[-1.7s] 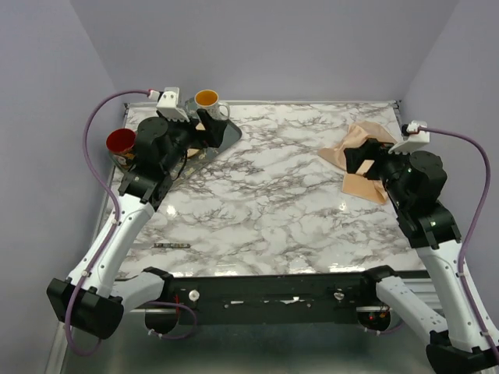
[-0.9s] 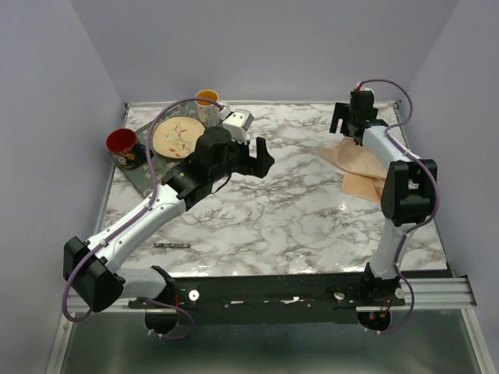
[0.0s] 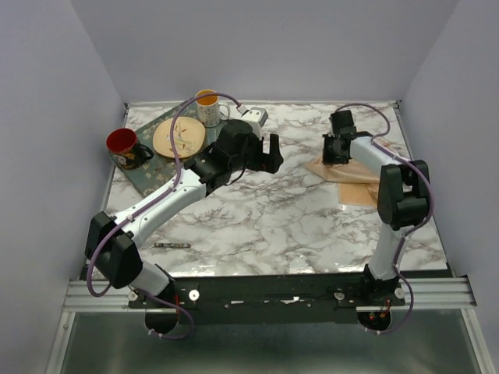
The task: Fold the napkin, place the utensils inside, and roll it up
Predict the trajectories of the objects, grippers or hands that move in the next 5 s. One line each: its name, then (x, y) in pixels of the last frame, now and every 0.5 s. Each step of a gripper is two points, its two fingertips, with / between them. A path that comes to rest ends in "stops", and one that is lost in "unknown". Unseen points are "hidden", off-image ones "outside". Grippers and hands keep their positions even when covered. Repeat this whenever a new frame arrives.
peach cloth napkin: (359, 170) (317, 183) (300, 188) (301, 188) (298, 189) (282, 198) (278, 199) (287, 194) stops
robot's left gripper: (257, 154)/(281, 159) (260, 161)/(285, 164) (261, 206)/(285, 214) (262, 206)/(282, 210) (266, 177)/(266, 177) (269, 108)/(269, 108) (284, 144)/(307, 151) (231, 145)/(254, 149) (232, 185)/(244, 185) (204, 178)/(219, 173) (207, 180)/(222, 175)
robot's right gripper: (324, 163)/(324, 163) (318, 170)/(338, 176) (335, 198)/(352, 206) (341, 190)/(349, 192) (331, 188)/(331, 188) (296, 228)/(296, 228) (325, 220)/(335, 225) (307, 214)/(316, 217) (286, 201)/(300, 200) (254, 191)/(263, 188) (255, 197)/(263, 194)

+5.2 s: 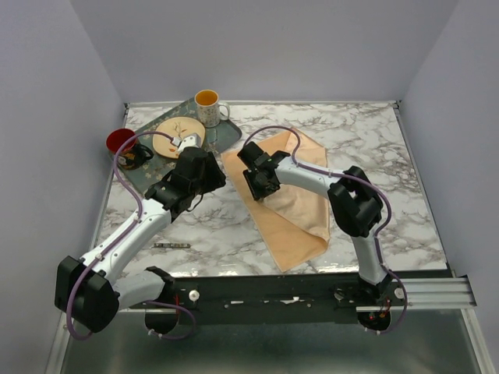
peach cloth napkin: (287, 194) (287, 194) (287, 194) (287, 194) (286, 194) (285, 194) (293, 195) (307, 197) stops
robot's left gripper: (209, 180)/(223, 175) (210, 180)/(225, 175) (211, 180)/(226, 176) (212, 180)/(227, 175) (212, 180)/(227, 175) (213, 180)/(228, 176) (220, 184)/(235, 180) (243, 190)/(258, 187) (253, 193)/(269, 192) (258, 198)/(276, 198) (259, 198)/(278, 198)
robot's right gripper: (256, 199)/(263, 196) (258, 199)/(261, 197) (259, 192)/(259, 192) (253, 196)/(260, 193) (256, 196)/(257, 195) (257, 190)/(257, 190) (294, 187)/(294, 187) (390, 197)/(390, 197) (388, 176)/(405, 180) (300, 159)/(311, 158) (300, 171)/(310, 170)

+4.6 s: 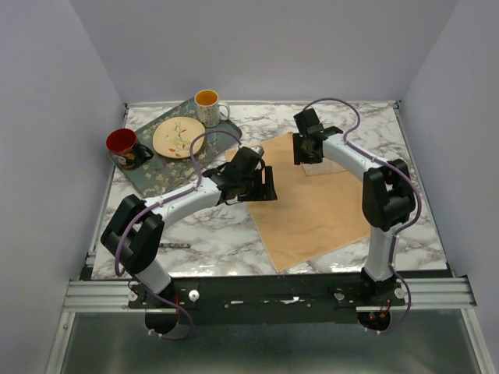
peach cloth napkin: (310, 197) (310, 197) (310, 197) (310, 197) (311, 196) (313, 196) (317, 196) (320, 196) (320, 196) (321, 200) (320, 205)
robot's left gripper: (257, 198)/(276, 198) (258, 197)/(277, 198) (257, 193)/(277, 193) (257, 192)/(277, 193) (257, 192)/(277, 193) (257, 192)/(277, 193) (257, 190)/(277, 191) (268, 204)/(285, 207) (279, 230)/(288, 234) (292, 253)/(297, 255) (300, 226)/(311, 231)
robot's right gripper: (299, 163)/(310, 162) (300, 172)/(310, 172) (305, 174)/(312, 173) (308, 173)/(308, 173) (309, 169)/(310, 169) (311, 168)/(311, 168) (349, 115)/(349, 115) (349, 126)/(364, 127) (338, 157)/(349, 160) (338, 154)/(349, 157) (323, 167)/(328, 169)

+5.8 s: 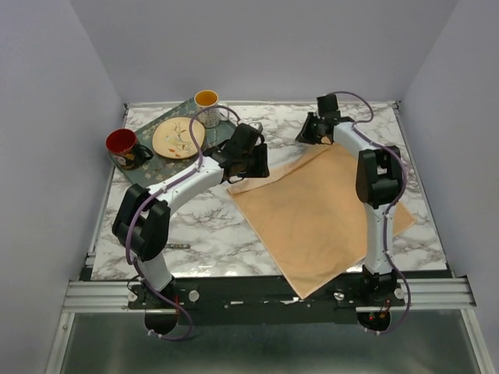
robot's left gripper: (255, 173)/(268, 174) (255, 179)/(267, 179) (243, 197)/(253, 197) (234, 187)/(246, 186) (220, 153)/(237, 149) (282, 164)/(290, 165) (295, 167)/(302, 167) (286, 152)/(294, 151) (264, 122)/(276, 119) (267, 179)/(282, 183) (259, 182)/(273, 184)
robot's right gripper: (296, 138)/(299, 139) (308, 122)/(313, 124) (322, 138)/(324, 138) (320, 137)/(321, 138) (326, 116)/(330, 120) (329, 151)/(329, 151) (313, 184)/(313, 184) (313, 191)/(313, 191) (318, 174)/(318, 174) (325, 160)/(332, 162) (323, 159)/(330, 161)

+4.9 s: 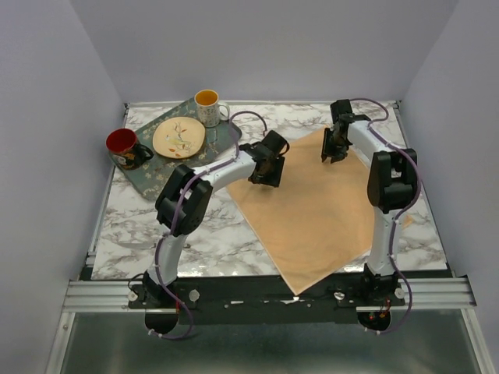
peach cloth napkin: (317, 207) (316, 203) (314, 197) (313, 196) (315, 195) (315, 194) (314, 194) (313, 194) (313, 194) (313, 194) (317, 188)
robot's left gripper: (259, 182)/(274, 185) (261, 169)/(275, 168) (260, 156)/(274, 154) (260, 146)/(279, 146) (220, 165)/(245, 165) (214, 169)/(238, 168) (211, 172)/(235, 170) (203, 174)/(227, 171) (201, 173)/(224, 170) (200, 173)/(223, 169) (205, 169)/(228, 165)
robot's right gripper: (323, 161)/(331, 162) (323, 148)/(328, 149) (323, 135)/(331, 137) (319, 149)/(333, 151) (301, 222)/(317, 218) (281, 267)/(289, 259) (275, 276)/(282, 264) (271, 275)/(275, 267) (273, 277)/(278, 268) (277, 271)/(277, 271) (292, 226)/(292, 226)

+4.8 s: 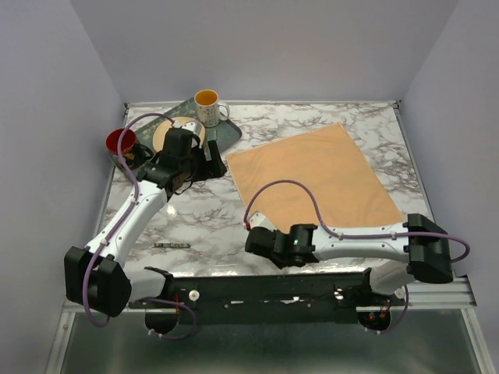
peach cloth napkin: (313, 193) (321, 180) (327, 171) (325, 166) stops
robot's left gripper: (202, 173)/(225, 169) (209, 165)/(231, 161) (214, 169)/(236, 165) (216, 166)/(238, 161) (217, 162)/(239, 158) (217, 162)/(239, 157) (217, 162)/(239, 158) (218, 161)/(239, 156) (232, 155)/(251, 152) (253, 151)/(259, 150) (254, 156)/(257, 155)
robot's right gripper: (279, 253)/(279, 253) (318, 185)/(318, 185) (335, 135)/(335, 135) (336, 129)/(336, 129) (339, 123)/(339, 123) (338, 122)/(338, 122) (338, 118)/(338, 118) (334, 124)/(341, 122) (336, 121)/(350, 119) (333, 175)/(333, 175) (309, 180)/(309, 180)

